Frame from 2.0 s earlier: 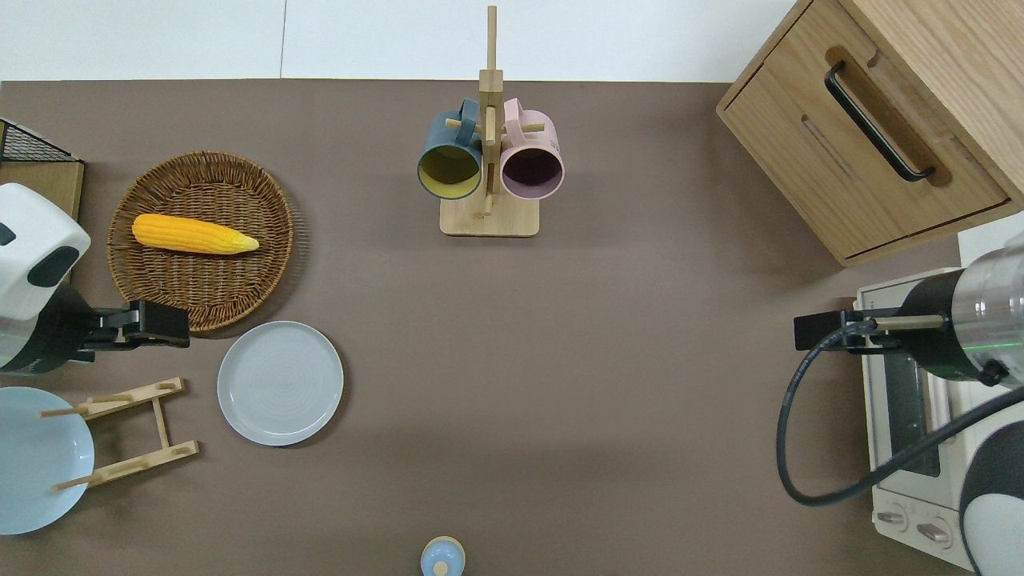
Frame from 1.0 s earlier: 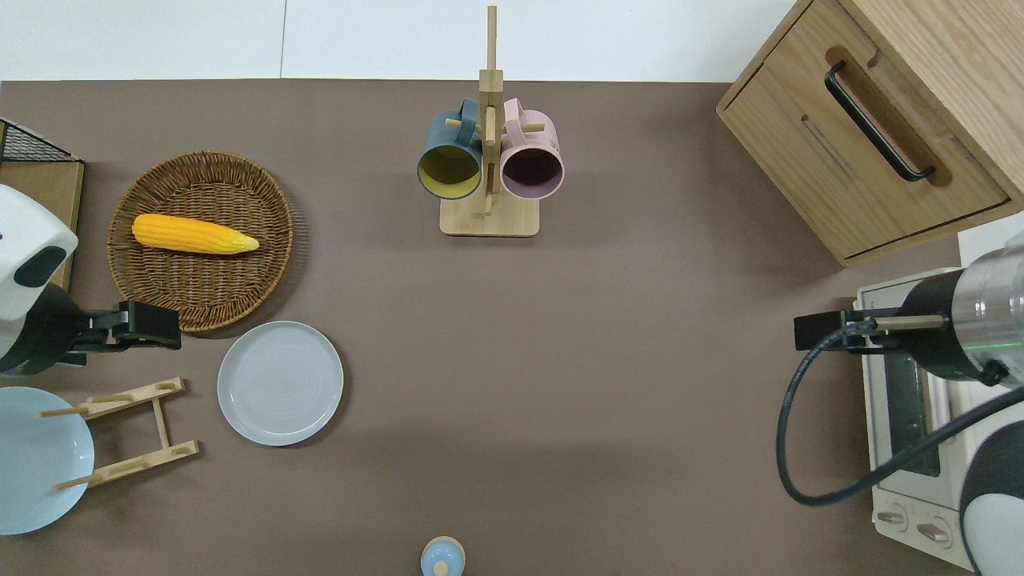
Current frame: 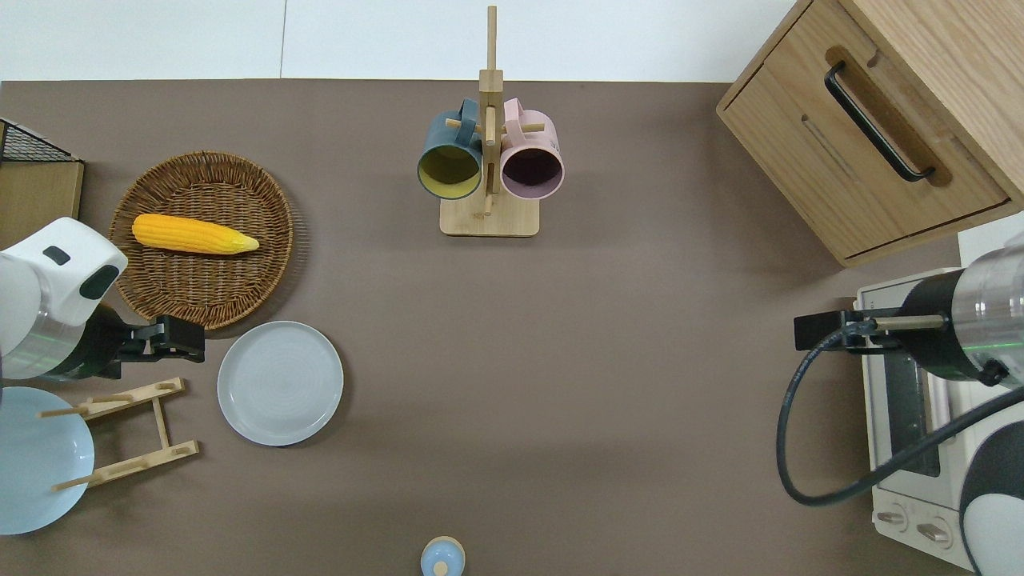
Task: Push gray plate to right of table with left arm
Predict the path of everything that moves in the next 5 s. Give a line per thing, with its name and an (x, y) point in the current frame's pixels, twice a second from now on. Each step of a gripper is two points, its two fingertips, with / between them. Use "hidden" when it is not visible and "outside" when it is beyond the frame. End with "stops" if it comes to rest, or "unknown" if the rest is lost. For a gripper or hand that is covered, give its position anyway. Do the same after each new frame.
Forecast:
gray plate: (280, 382) (280, 382) (280, 382) (280, 382) (280, 382) (280, 382) (280, 382) (288, 393) (305, 393) (336, 393) (387, 394)
robot's left gripper: (200, 355)/(123, 372) (200, 365)/(128, 382) (214, 382)/(148, 397) (227, 400)/(168, 415) (237, 414)/(182, 429) (241, 418)/(204, 427) (242, 415)/(225, 421) (238, 412)/(236, 413) (245, 411)/(244, 412) (285, 411)/(284, 411) (332, 411)/(331, 412)

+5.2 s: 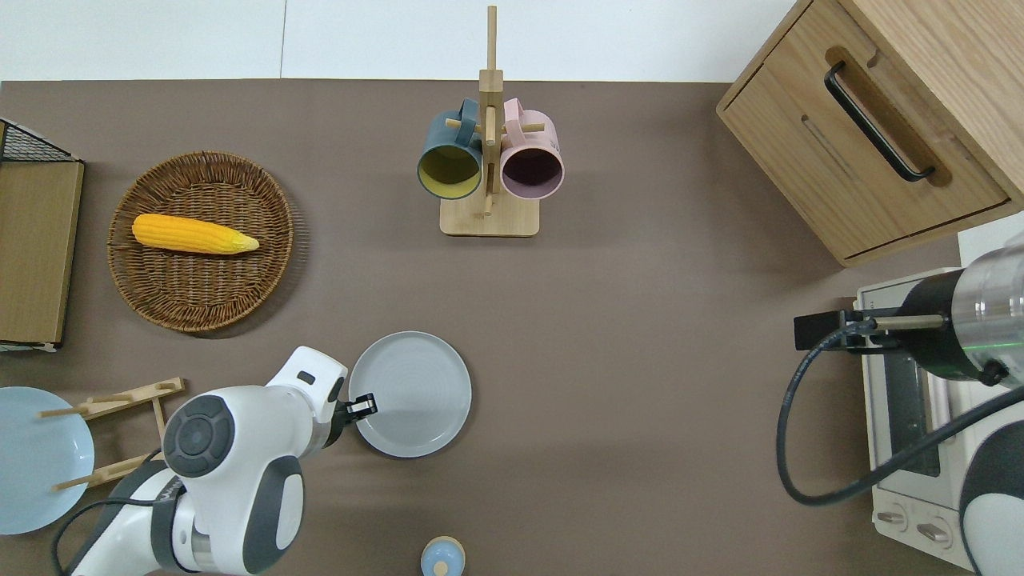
gray plate: (410, 394) (451, 400) (493, 407) (533, 415) (564, 421) (578, 412) (589, 400) stops
robot's left gripper: (362, 414)/(361, 414) (397, 416)/(396, 416) (446, 426)/(445, 427) (482, 436)/(481, 436) (509, 438)/(507, 438) (524, 430)/(523, 430) (539, 421)/(538, 422) (557, 414)/(525, 429) (546, 400)/(497, 424) (476, 369)/(419, 390) (380, 349)/(315, 362)

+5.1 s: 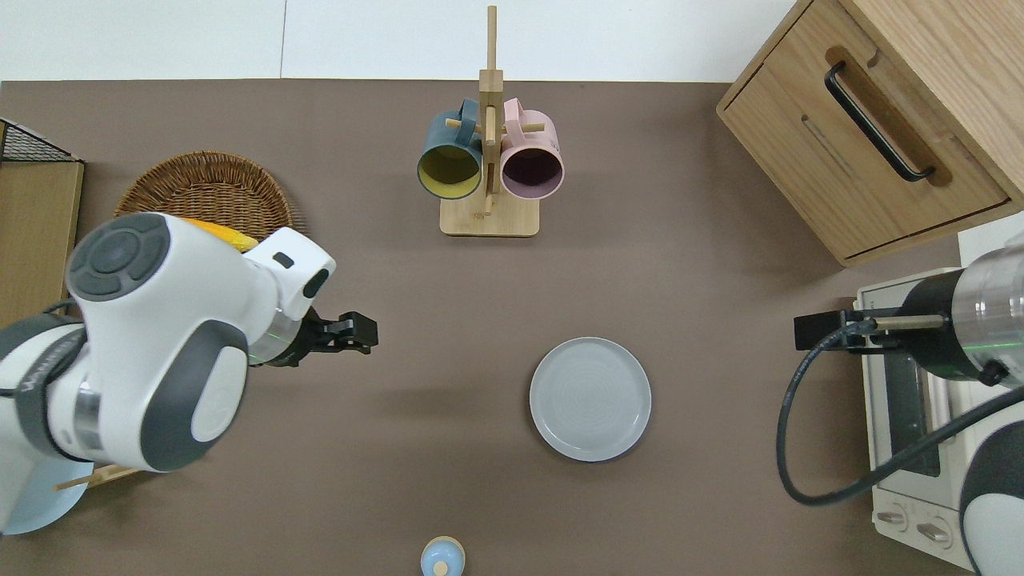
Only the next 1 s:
robot's left gripper: (363, 346)/(297, 359) (251, 338)/(177, 350) (173, 331)/(88, 349)

